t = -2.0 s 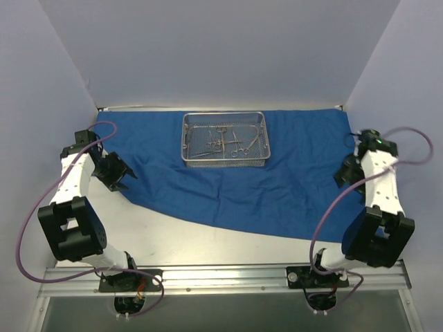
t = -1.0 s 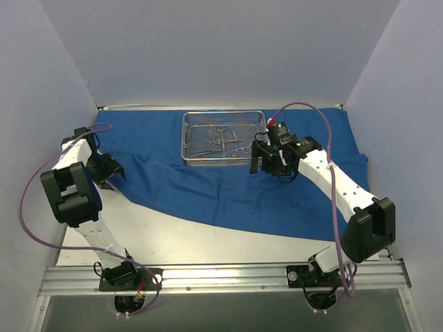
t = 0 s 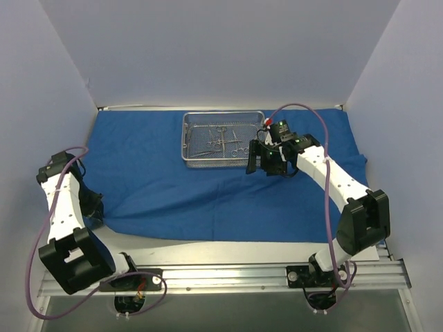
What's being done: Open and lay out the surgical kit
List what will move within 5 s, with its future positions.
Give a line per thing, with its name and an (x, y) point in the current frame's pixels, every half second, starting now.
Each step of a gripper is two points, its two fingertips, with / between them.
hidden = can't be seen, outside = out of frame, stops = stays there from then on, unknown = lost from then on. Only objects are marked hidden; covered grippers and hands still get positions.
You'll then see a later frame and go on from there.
blue surgical drape: (228, 178) (220, 184) (220, 184) (221, 186) (222, 190) stops
robot's left gripper: (102, 219)/(102, 219) (95, 223)/(104, 210) (127, 173)/(127, 173) (137, 170)/(137, 170) (139, 178)/(139, 178) (137, 167)/(137, 167) (145, 172)/(145, 172) (143, 167)/(143, 167) (142, 167)/(142, 167) (137, 167)/(139, 165) (142, 160)/(147, 157)
robot's right gripper: (246, 172)/(264, 173) (245, 175)/(262, 176) (288, 163)/(293, 165) (299, 188)/(299, 188) (318, 215)/(318, 215) (319, 160)/(319, 160) (306, 154)/(306, 154) (301, 146)/(301, 146) (306, 149)/(306, 149) (315, 149)/(316, 150) (319, 178)/(319, 178)

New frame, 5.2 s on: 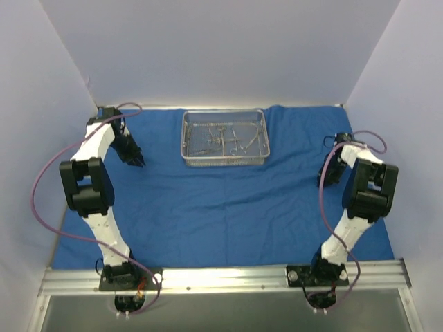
robot's left gripper: (143, 167)/(145, 165) (139, 167)/(142, 165) (127, 179)/(127, 179) (125, 189)/(125, 189) (114, 182)/(114, 182) (116, 191)/(116, 191) (125, 162)/(126, 161) (135, 163)/(135, 163) (131, 162)/(131, 162) (131, 162)/(131, 162) (127, 163)/(127, 163)
robot's right gripper: (319, 187)/(319, 187) (330, 197)/(330, 197) (305, 188)/(305, 188) (303, 201)/(303, 202) (276, 184)/(277, 184) (278, 196)/(278, 196) (310, 168)/(310, 168) (329, 197)/(329, 197) (355, 202)/(355, 202) (355, 216)/(355, 216) (341, 187)/(341, 187)

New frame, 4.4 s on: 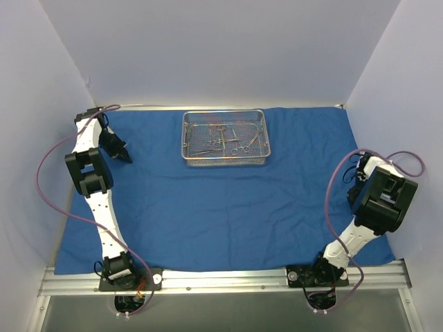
wire mesh instrument tray: (226, 138) (226, 138) (226, 138) (226, 138) (226, 138) (226, 138) (226, 138) (222, 137) (188, 137) (169, 145) (165, 152)
steel ring-handled forceps: (226, 142) (226, 142) (226, 142) (226, 142) (226, 142) (226, 142) (226, 142) (223, 140) (191, 140) (173, 146) (170, 151)
small steel scissors: (211, 140) (211, 140) (211, 140) (211, 140) (211, 140) (211, 140) (211, 140) (208, 137) (175, 137) (158, 145) (154, 152)
robot's left gripper: (131, 162)/(131, 162) (127, 163)/(127, 163) (127, 163)/(127, 163) (125, 166)/(131, 161) (157, 141)/(167, 134) (173, 142)/(184, 137) (176, 142)/(187, 136) (186, 140)/(188, 140) (153, 136)/(154, 136) (125, 151)/(127, 150) (119, 158)/(128, 152)
robot's right gripper: (354, 214)/(354, 214) (343, 189)/(343, 189) (343, 202)/(343, 202) (288, 135)/(303, 140) (266, 133)/(283, 137) (262, 129)/(277, 131) (257, 133)/(268, 135) (258, 133)/(260, 133) (230, 133)/(232, 133) (203, 146)/(206, 146) (198, 141)/(211, 143)

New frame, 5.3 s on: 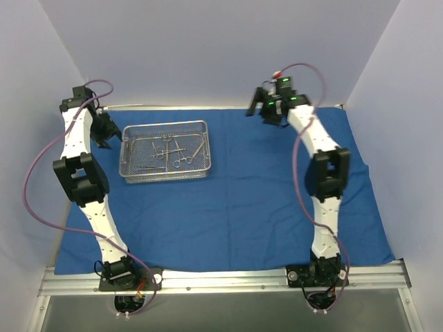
robot's left gripper: (112, 148)/(123, 140) (202, 135)/(204, 135) (203, 142)/(204, 142) (193, 141)/(195, 141) (182, 142)/(187, 139) (140, 139)/(155, 134) (150, 149)/(160, 147) (146, 146)/(154, 144) (145, 145)/(153, 143) (148, 148)/(156, 146) (150, 147)/(152, 147)
robot's right gripper: (247, 114)/(262, 120) (310, 137)/(310, 137) (311, 153)/(311, 153) (310, 144)/(310, 144) (311, 143)/(312, 143) (257, 125)/(269, 128) (238, 147)/(250, 150) (238, 153)/(249, 156) (238, 153)/(250, 156) (239, 157)/(251, 160) (240, 158)/(252, 161)

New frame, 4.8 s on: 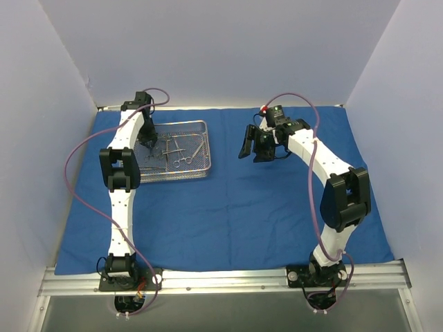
steel ring-handled forceps: (170, 151) (170, 151) (169, 151) (169, 151) (169, 151) (169, 151) (169, 151) (169, 151) (169, 150) (174, 142) (191, 131)
robot's left gripper: (148, 147)/(153, 146) (150, 147)/(151, 147) (143, 136)/(143, 136) (153, 137)/(162, 134) (163, 142)/(170, 142) (175, 146)/(182, 148) (171, 146)/(179, 149) (172, 146)/(178, 149) (172, 148)/(174, 149) (170, 133)/(170, 133) (205, 129)/(205, 129)
robot's right gripper: (240, 157)/(251, 160) (240, 158)/(252, 161) (231, 150)/(242, 151) (214, 145)/(225, 145) (226, 150)/(237, 151) (232, 153)/(243, 154) (231, 157)/(241, 159) (231, 157)/(241, 158) (231, 157)/(241, 159) (228, 154)/(238, 155) (214, 153)/(223, 152)

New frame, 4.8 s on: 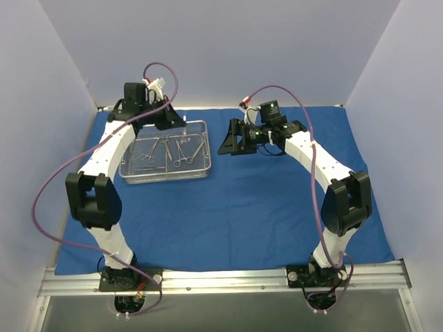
steel ring-handled forceps: (184, 129) (203, 134) (212, 135) (215, 135) (215, 138) (267, 162) (309, 177) (317, 184) (317, 188) stops
robot's left gripper: (187, 123)/(187, 123) (211, 128)/(211, 128) (213, 128)/(213, 128) (216, 128)/(216, 128) (216, 129)/(216, 128) (175, 138)/(185, 133) (167, 165)/(182, 161) (170, 165)/(184, 161) (169, 164)/(183, 161) (166, 163)/(182, 159) (158, 147)/(172, 144)
robot's right gripper: (218, 153)/(229, 153) (213, 146)/(220, 146) (213, 140)/(217, 141) (213, 141)/(215, 141) (212, 143)/(212, 143) (251, 155)/(252, 155) (313, 173)/(315, 173) (318, 186)/(320, 186) (315, 190)/(317, 189) (310, 183)/(323, 183) (268, 153)/(280, 153)

